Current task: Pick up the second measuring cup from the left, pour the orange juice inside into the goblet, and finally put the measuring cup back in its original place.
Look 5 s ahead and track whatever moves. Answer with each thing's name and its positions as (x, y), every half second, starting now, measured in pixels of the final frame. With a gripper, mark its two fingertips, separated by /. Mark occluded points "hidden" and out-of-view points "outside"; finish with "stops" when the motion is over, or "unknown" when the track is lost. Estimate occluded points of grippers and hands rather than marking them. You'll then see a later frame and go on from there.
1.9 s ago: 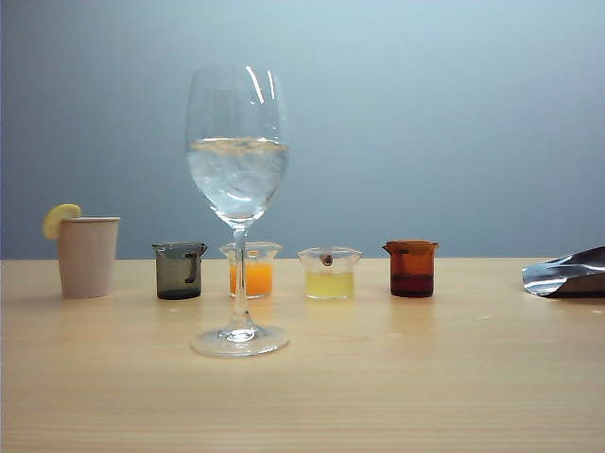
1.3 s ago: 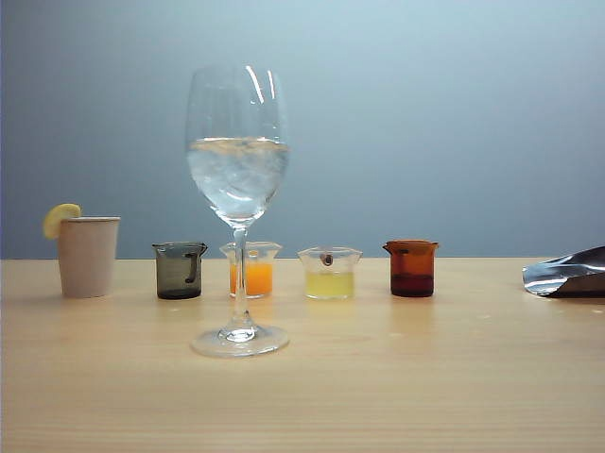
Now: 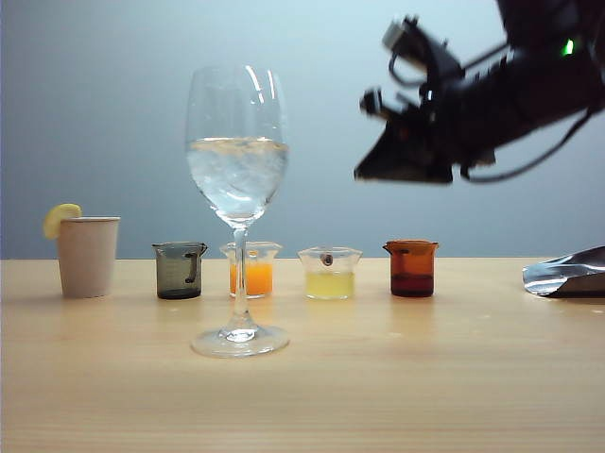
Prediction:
robot's right gripper: (354, 175)/(355, 176) (310, 250)/(311, 250) (270, 256)/(271, 256) (252, 268)/(253, 268) (226, 272)/(284, 273) (216, 275)/(276, 275) (223, 274)/(283, 278) (219, 273)/(278, 278) (216, 271)/(274, 280) (222, 274)/(260, 280) (218, 275)/(255, 279)

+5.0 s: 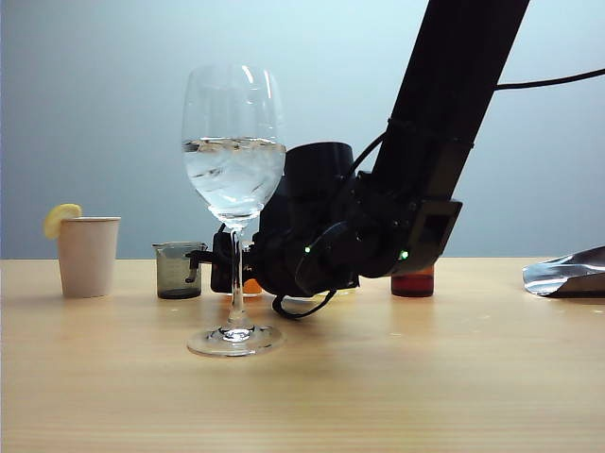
clear measuring cup for orange juice: (244, 268) (248, 254) (259, 230) (263, 197) (275, 154) (286, 110) (292, 80) (301, 63) (303, 51) (298, 43) (292, 40)
robot's right gripper: (218, 275)/(255, 279) (224, 264)/(260, 266) (228, 233)/(263, 237) (241, 207)/(275, 212) (253, 169)/(286, 175) (264, 115)/(295, 122) (267, 77)/(298, 88) (286, 71)/(317, 83) (282, 57)/(312, 67) (283, 42)/(311, 50) (281, 39)/(308, 45)

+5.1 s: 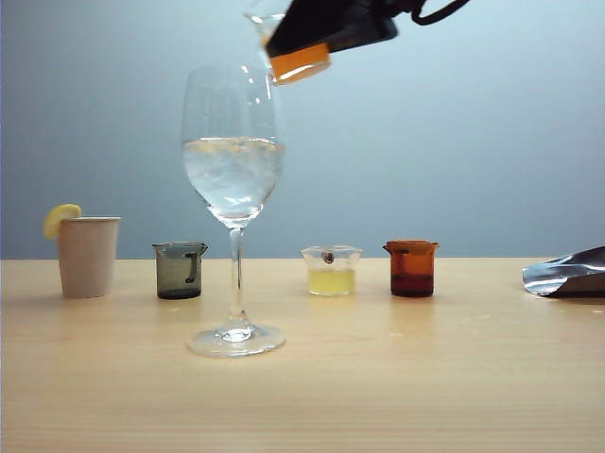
clear measuring cup for orange juice: (290, 40) (293, 51) (304, 54) (299, 52) (295, 44) (292, 41) (290, 36) (287, 30) (284, 25) (280, 15) (274, 12)
robot's left gripper: outside outside outside outside outside outside outside outside outside outside (138, 1)/(138, 1)
robot's right gripper: (274, 43)/(299, 47) (279, 60)/(300, 58) (293, 67)/(311, 57) (284, 66)/(300, 49) (289, 61)/(303, 40) (287, 57)/(299, 33) (289, 56)/(297, 27) (289, 52)/(293, 19) (289, 48)/(288, 11) (287, 36)/outside (289, 36)/outside

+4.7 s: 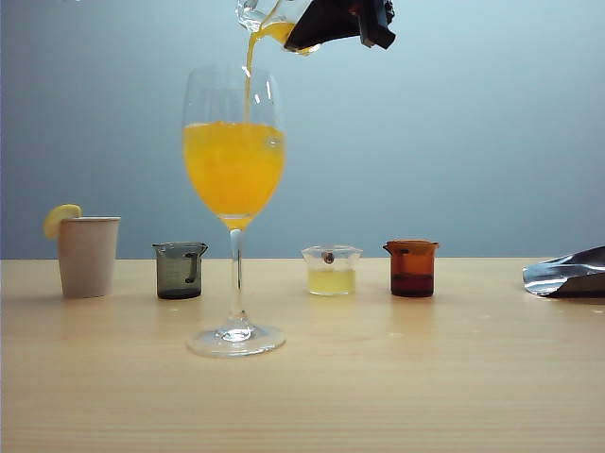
clear measuring cup for orange juice: (279, 13) (270, 10) (266, 8) (267, 4) (269, 3) (313, 12) (332, 104) (298, 174) (269, 215) (258, 248) (246, 260)
glass goblet: (234, 210) (234, 210) (234, 210) (234, 210) (234, 210) (234, 210) (234, 210) (230, 210) (224, 210) stops
robot's left gripper: outside (138, 1)/(138, 1) (135, 4)/(135, 4) (135, 4)/(135, 4) (137, 2)/(137, 2) outside outside outside outside outside outside
robot's right gripper: (287, 35)/outside (281, 32)/outside (279, 29)/outside (273, 17)/outside (267, 15)/outside (301, 15)/(325, 4) (309, 114)/(336, 120) (263, 169)/(291, 177) (248, 225)/(275, 229) (228, 264)/(258, 263) (218, 266)/(251, 264)

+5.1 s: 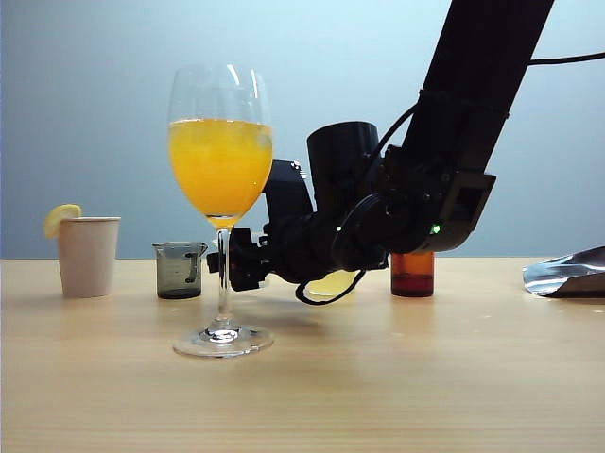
clear measuring cup for orange juice: (243, 261) (247, 269) (248, 266) (251, 270) stops
robot's left gripper: outside outside outside (142, 0)/(142, 0) (142, 0)/(142, 0) (142, 0)/(142, 0) outside outside outside (102, 139)/(102, 139) (105, 198)/(105, 198)
robot's right gripper: (223, 270)/(256, 267) (228, 278)/(262, 275) (227, 274)/(261, 271) (221, 273)/(266, 272) (212, 275)/(271, 277) (231, 287)/(292, 290) (301, 226)/(301, 226) (404, 39)/(405, 40) outside (601, 89)/(602, 90) (593, 179)/(594, 179)

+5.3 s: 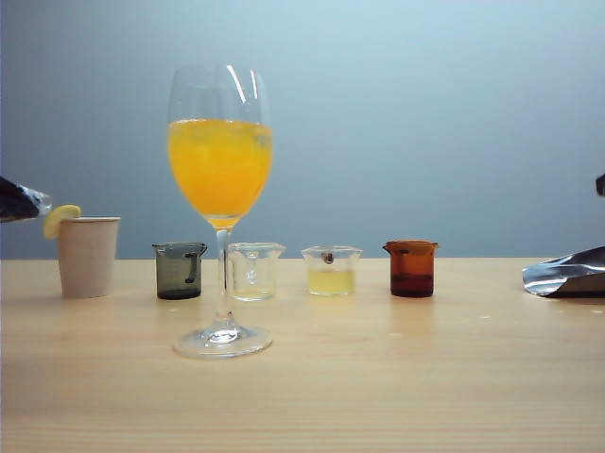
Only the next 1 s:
robot's left gripper: (104, 204)/(104, 204) outside outside

